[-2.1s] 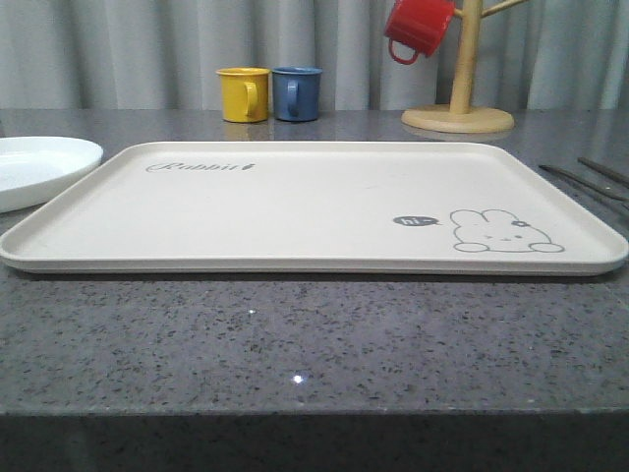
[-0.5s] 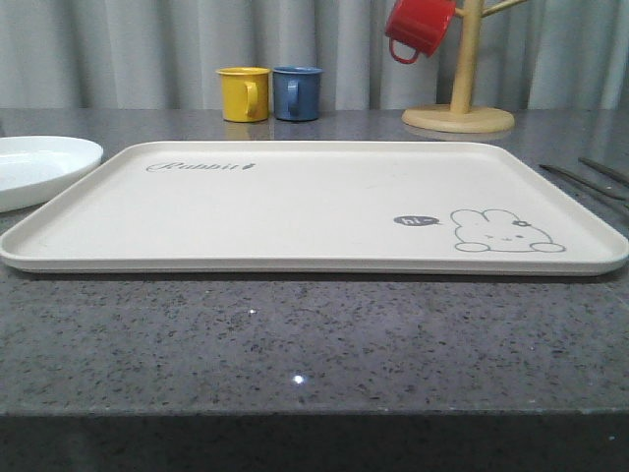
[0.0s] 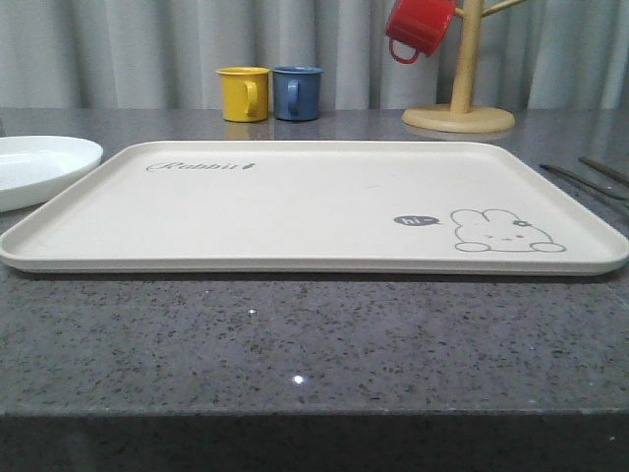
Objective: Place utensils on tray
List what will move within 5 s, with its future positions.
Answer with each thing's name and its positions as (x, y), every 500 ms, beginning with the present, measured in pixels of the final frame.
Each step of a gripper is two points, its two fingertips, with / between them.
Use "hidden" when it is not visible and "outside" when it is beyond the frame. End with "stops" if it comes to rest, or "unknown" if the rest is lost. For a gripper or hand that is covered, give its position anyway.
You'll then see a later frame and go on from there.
white plate: (0, 174) (0, 174) (0, 174) (0, 174) (0, 174) (0, 159) (51, 125) (169, 134) (206, 202) stops
robot's left gripper: outside outside outside outside outside outside outside (99, 108)/(100, 108) (121, 169)/(129, 166) (83, 47)/(109, 41) outside

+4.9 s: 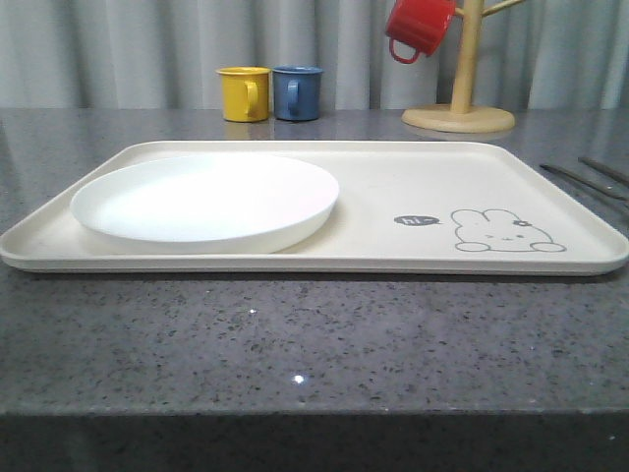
metal fork: (603, 193) (603, 193) (603, 193) (603, 193) (603, 193) (603, 193) (603, 193) (601, 193) (586, 165) (462, 178) (402, 200)
robot's right gripper: outside outside outside outside (618, 175)/outside (611, 190)/outside (606, 186)/outside (614, 198)/outside (625, 146)/outside (443, 151)/(452, 152) (398, 180)/(412, 183)

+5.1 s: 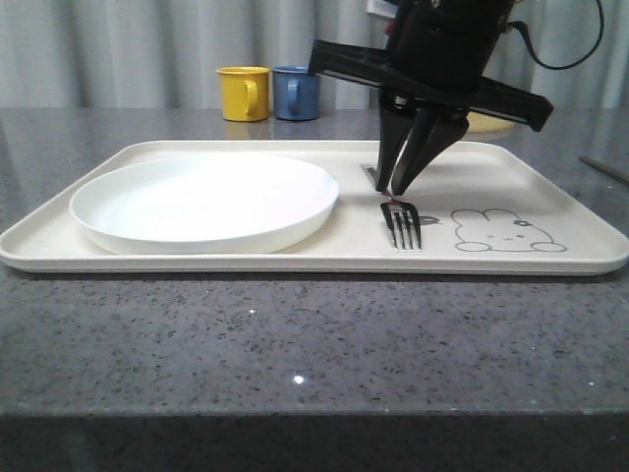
pair of metal chopsticks: (627, 187) (627, 187) (627, 187) (627, 187) (627, 187) (627, 167) (627, 134) (521, 132) (458, 181) (455, 198) (455, 201)
robot's right gripper: (395, 177)/(411, 181) (449, 111)/(466, 112) outside outside outside outside outside (561, 133)/(583, 135) (473, 183)/(493, 188) (462, 199)/(495, 207) outside

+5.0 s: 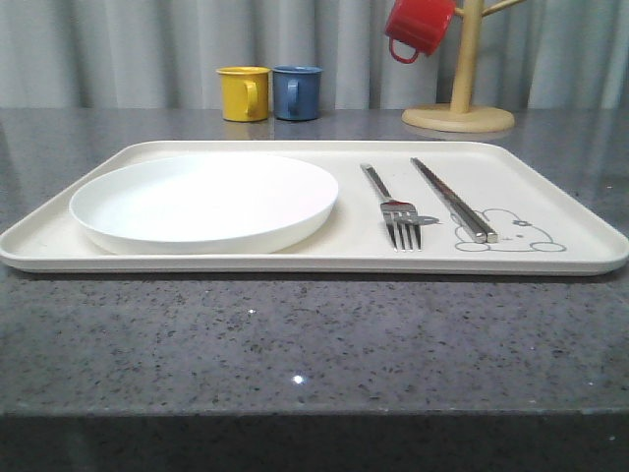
metal spoon: hidden hidden hidden hidden hidden hidden (581, 125) (513, 164) (514, 179) (515, 194) (515, 198)
robot's right gripper: outside outside outside outside outside outside (574, 104)/(583, 106) (505, 166)/(513, 168) (500, 178)/(526, 183) (522, 57)/(556, 61) outside

